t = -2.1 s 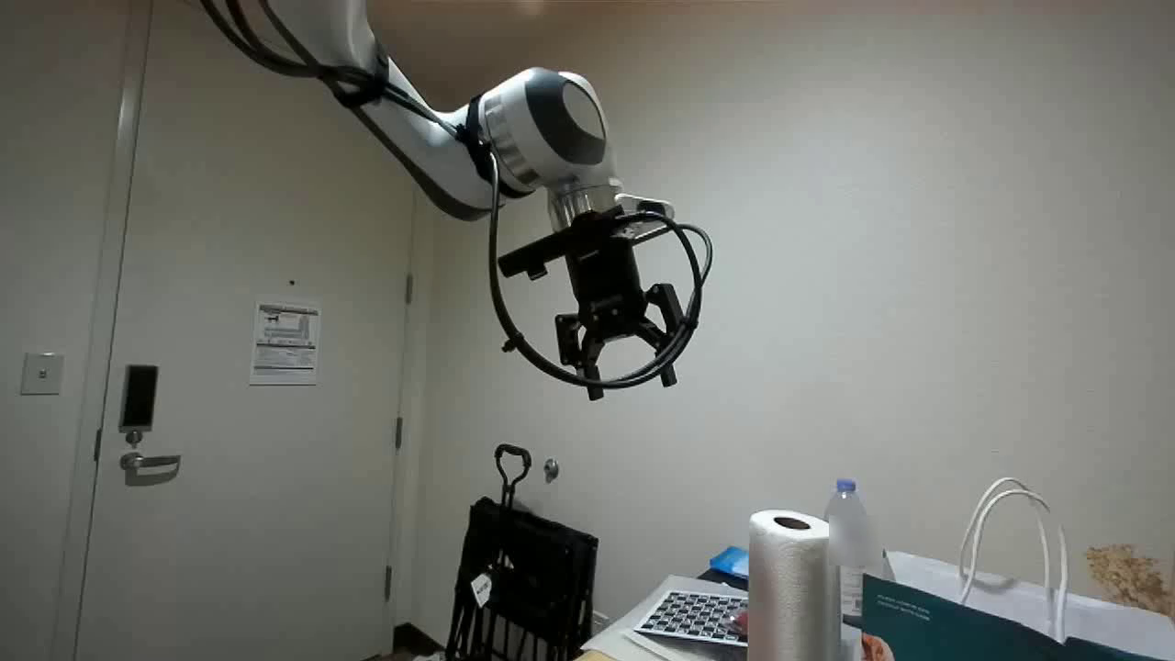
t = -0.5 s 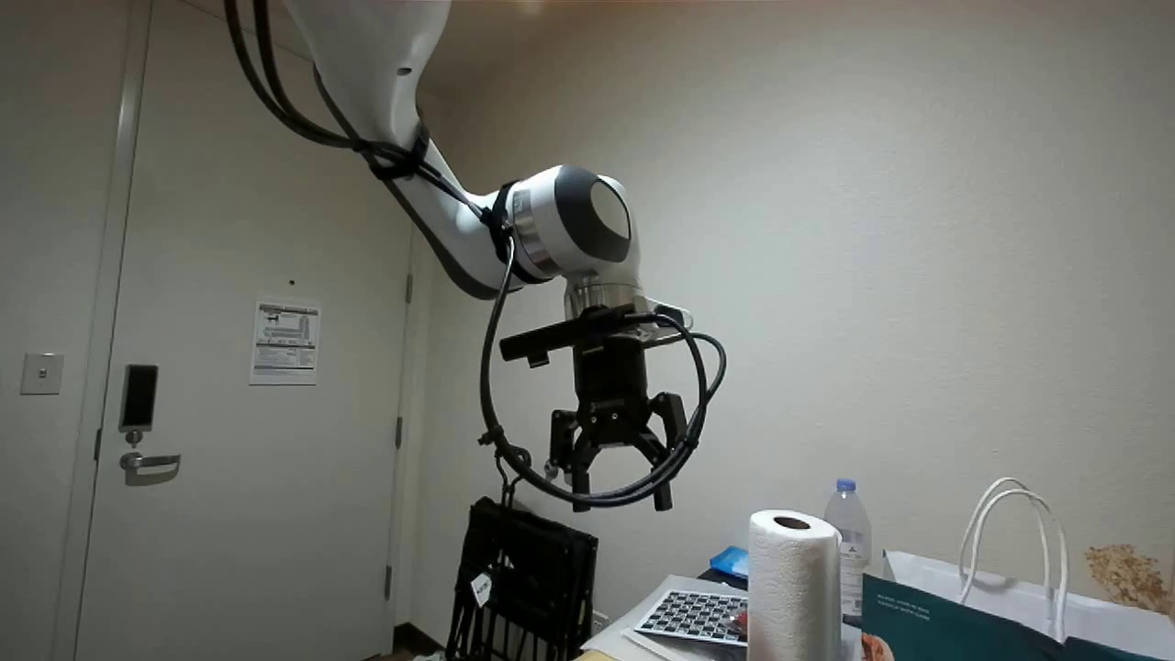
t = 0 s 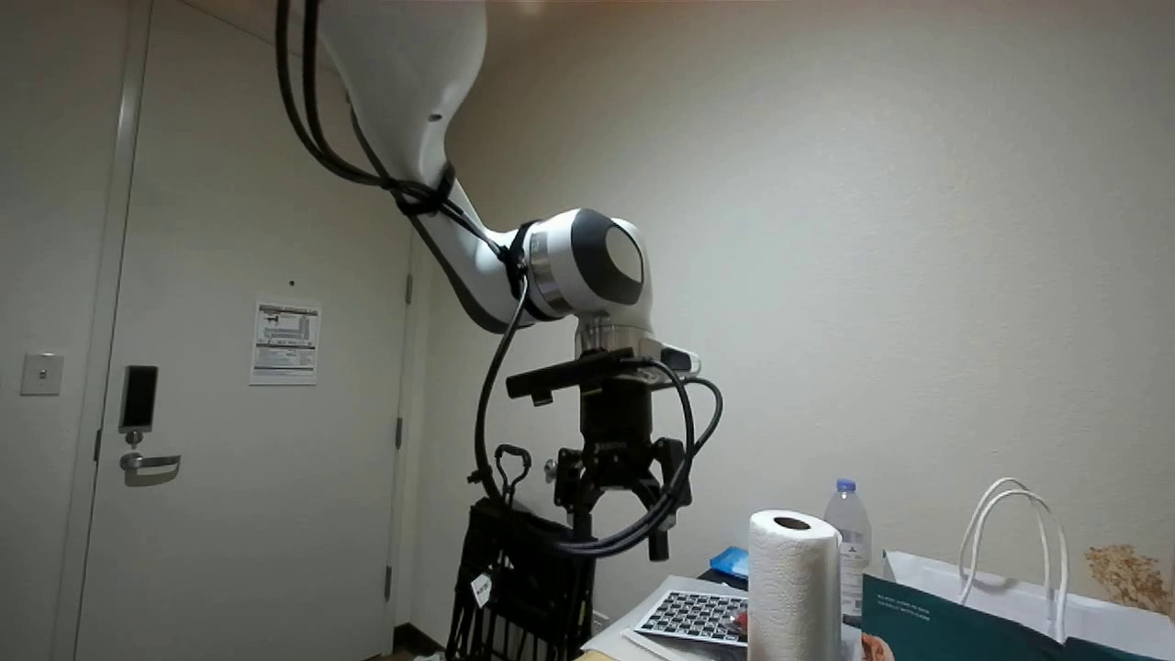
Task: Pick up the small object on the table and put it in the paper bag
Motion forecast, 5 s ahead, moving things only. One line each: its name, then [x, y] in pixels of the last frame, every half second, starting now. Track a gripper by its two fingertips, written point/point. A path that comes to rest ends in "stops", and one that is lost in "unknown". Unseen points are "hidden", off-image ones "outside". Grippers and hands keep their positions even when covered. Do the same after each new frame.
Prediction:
white paper towel roll: [795, 593] [795, 593] [795, 593] [795, 593] [795, 593] [795, 593] [795, 593] [795, 593] [811, 593] [819, 593] [821, 593]
gripper: [658, 557]/[587, 553] outside outside outside outside outside outside outside outside outside outside

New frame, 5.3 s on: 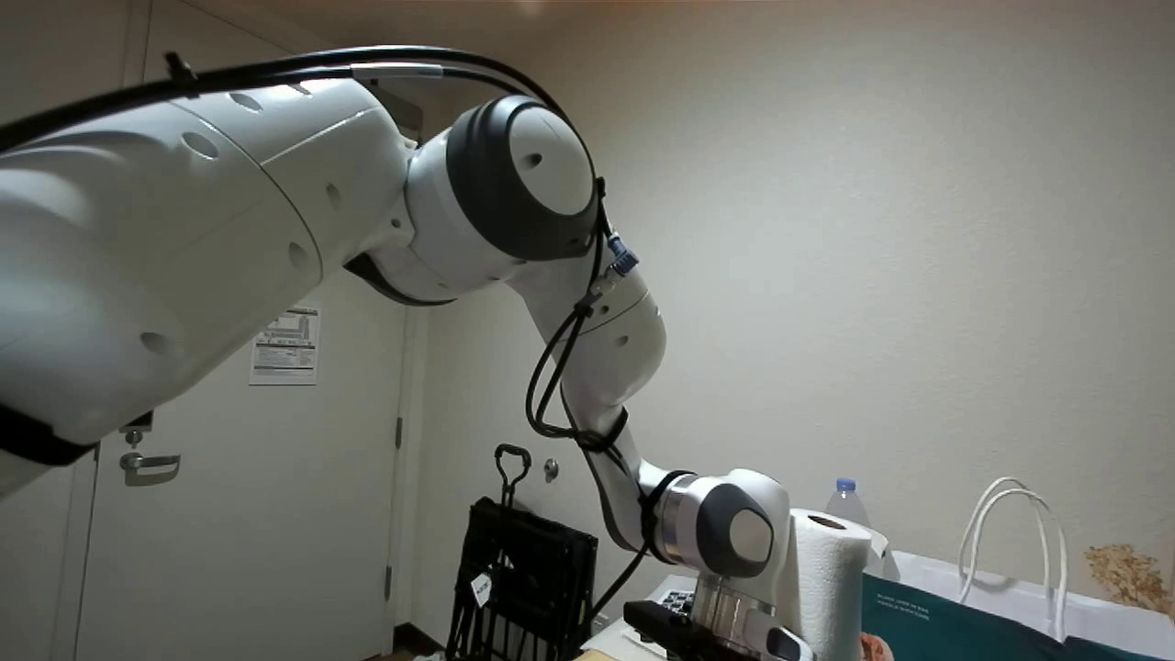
small green packet: hidden hidden hidden hidden hidden hidden hidden hidden [789, 471] [800, 460] [842, 477]
white paper towel roll: [822, 593] [822, 593] [821, 593] [819, 593] [811, 593] [802, 593] stops
gripper: outside outside outside outside outside outside outside [771, 634]/[771, 634] [785, 484]/[785, 484] [792, 491]/[792, 491] [835, 522]/[835, 522]

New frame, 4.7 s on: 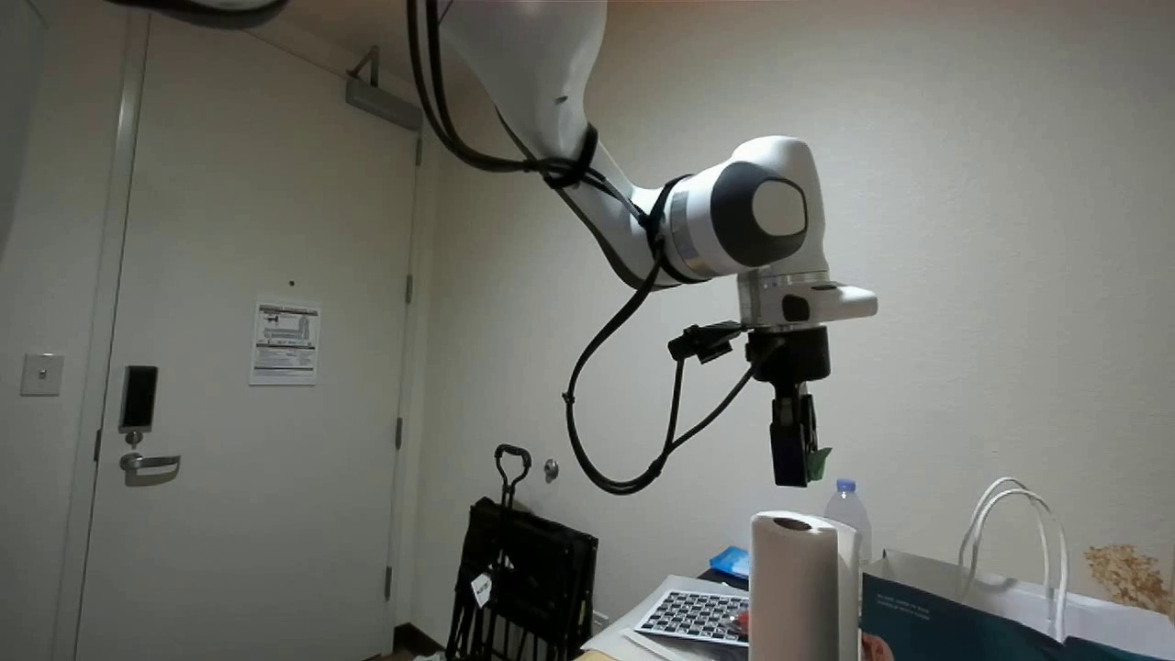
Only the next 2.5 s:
small green packet: [811, 466] [869, 486] [919, 499] [907, 499] hidden hidden
gripper: [802, 499]/[802, 499] [877, 541]/[877, 541] [904, 534]/[904, 534] [895, 518]/[896, 517] [883, 538]/[894, 521] [877, 536]/[897, 506]

